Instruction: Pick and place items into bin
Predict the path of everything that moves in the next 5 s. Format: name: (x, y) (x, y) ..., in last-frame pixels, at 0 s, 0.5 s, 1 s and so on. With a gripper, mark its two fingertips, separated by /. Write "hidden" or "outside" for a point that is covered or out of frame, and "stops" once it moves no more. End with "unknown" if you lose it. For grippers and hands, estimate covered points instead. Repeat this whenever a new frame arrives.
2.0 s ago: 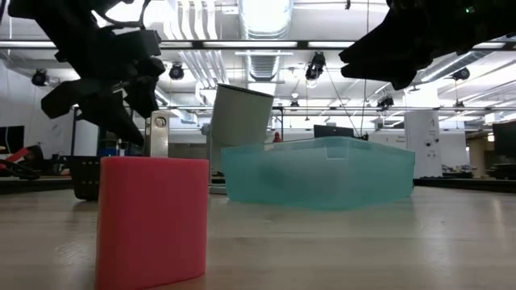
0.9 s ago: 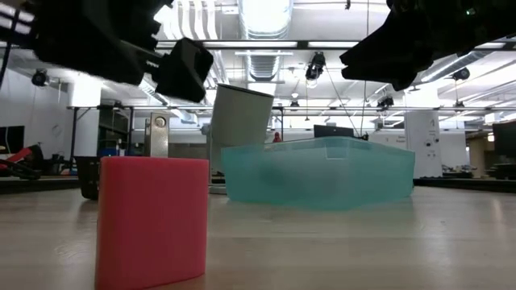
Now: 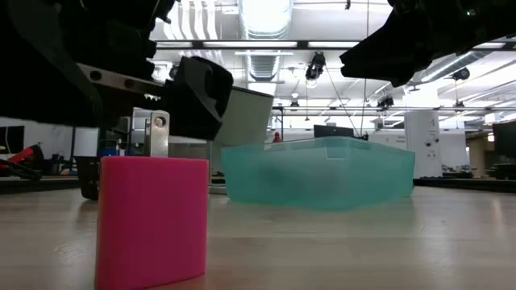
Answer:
pink wall charger: (152, 216) (156, 216) (156, 216) (167, 215) (185, 190) (188, 133) (162, 146) (136, 160) (121, 173) (121, 183) (121, 183)
robot's left gripper: (220, 107)/(116, 92) (231, 138)/(114, 134) (233, 157)/(107, 160) (218, 156)/(137, 159) (221, 146)/(174, 148) (195, 111)/(186, 114) (163, 102)/(158, 103) (144, 134)/(139, 138) (150, 126)/(142, 135) (175, 76)/(165, 80) (176, 76)/(169, 81)
robot's right gripper: (339, 63)/(339, 73) (339, 63)/(339, 72) (339, 62)/(339, 72) (339, 62)/(339, 71) (339, 62)/(339, 71) (338, 62)/(339, 72) (337, 65)/(340, 73) (336, 67)/(340, 74) (336, 67)/(340, 75) (339, 71)/(348, 74) (342, 62)/(352, 65)

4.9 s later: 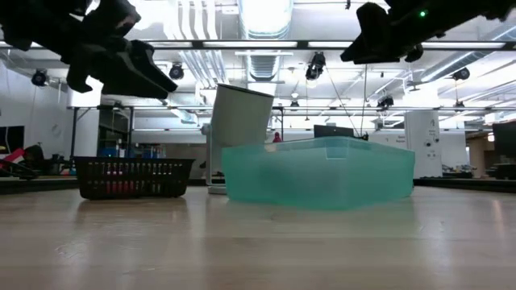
robot's left gripper: (175, 79)/(167, 85) (180, 73)/(174, 78) (181, 82)/(175, 88) (181, 84)/(174, 91) (180, 86)/(174, 93) (181, 92)/(174, 100) (182, 99)/(174, 107) (182, 99)/(174, 107) (182, 99)/(174, 107) (182, 99)/(174, 107) (183, 95)/(176, 103)
robot's right gripper: (340, 59)/(351, 62) (359, 98)/(370, 99) (356, 137)/(363, 137) (374, 153)/(373, 153) (379, 165)/(370, 165) (382, 178)/(369, 173) (380, 183)/(368, 177) (387, 192)/(375, 187) (384, 190)/(374, 187) (383, 183)/(377, 181) (360, 130)/(359, 130)

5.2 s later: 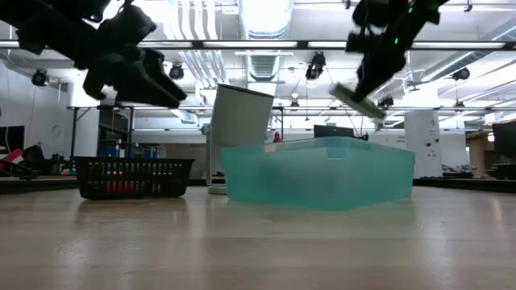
flat white and green box: (358, 101) (338, 71) (318, 41) (306, 31) (298, 25) (295, 20) (282, 23) (231, 7) (165, 3) (44, 16) (2, 10)
robot's left gripper: (187, 86)/(181, 91) (203, 21)/(205, 2) (226, 21)/(227, 1) (259, 16)/outside (270, 18)/(280, 5) (273, 13)/(274, 11) (259, 13)/(260, 12) outside outside outside outside
robot's right gripper: (354, 105)/(353, 106) (342, 67)/(341, 62) (317, 55)/(318, 41) (293, 40)/(295, 24) (292, 38)/(294, 21) (292, 36)/(295, 16) (289, 23)/outside outside outside stops

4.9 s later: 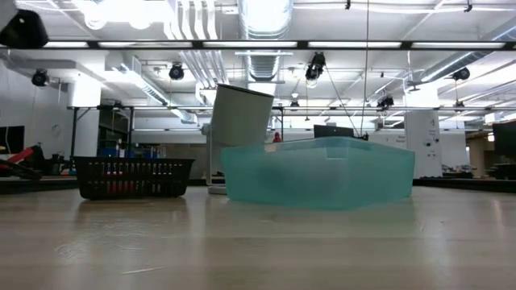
robot's left gripper: outside outside outside outside outside outside outside (122, 92)/(117, 92) (160, 97)/(162, 99) (159, 136)/(155, 140) (152, 142)/(141, 149)

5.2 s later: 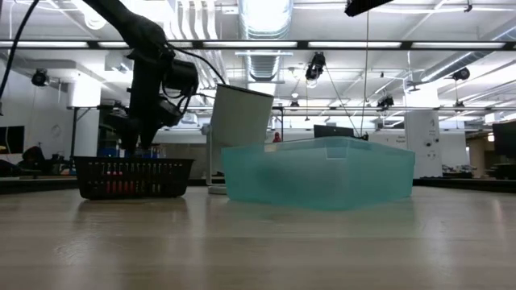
flat white and green box: hidden hidden hidden hidden hidden hidden (125, 118) (69, 99) (14, 89) (4, 90) hidden
robot's left gripper: (145, 148)/(133, 154) (143, 162)/(128, 168) (140, 167)/(127, 174) (136, 178)/(123, 185) (128, 192)/(122, 194) (133, 164)/(133, 164) (129, 122)/(129, 122) (86, 94)/(86, 94) outside outside outside
robot's right gripper: (347, 15)/(352, 4) (353, 21)/(358, 10) (354, 22)/(359, 10) (355, 24)/(359, 12) (356, 26)/(360, 13) (357, 26)/(360, 13) (361, 22)/(364, 11) (370, 6)/(373, 0) outside outside (381, 4)/outside

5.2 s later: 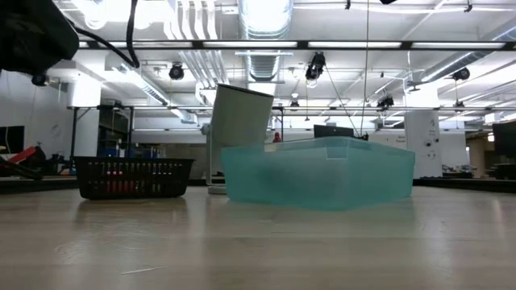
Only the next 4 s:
robot's left gripper: outside outside (230, 14)/(232, 6) (243, 8)/(243, 8) (147, 28)/(147, 28) (127, 32)/(127, 32) (128, 37)/(128, 37) (127, 44)/(127, 44) (118, 45)/(118, 45)
robot's right gripper: (381, 4)/outside (383, 5)/(382, 1) (382, 5)/(382, 2) (380, 2)/(383, 3) (383, 22)/(390, 18) (394, 58)/(402, 55) (393, 18)/(379, 22) (335, 47)/(335, 47) (373, 54)/(373, 54)

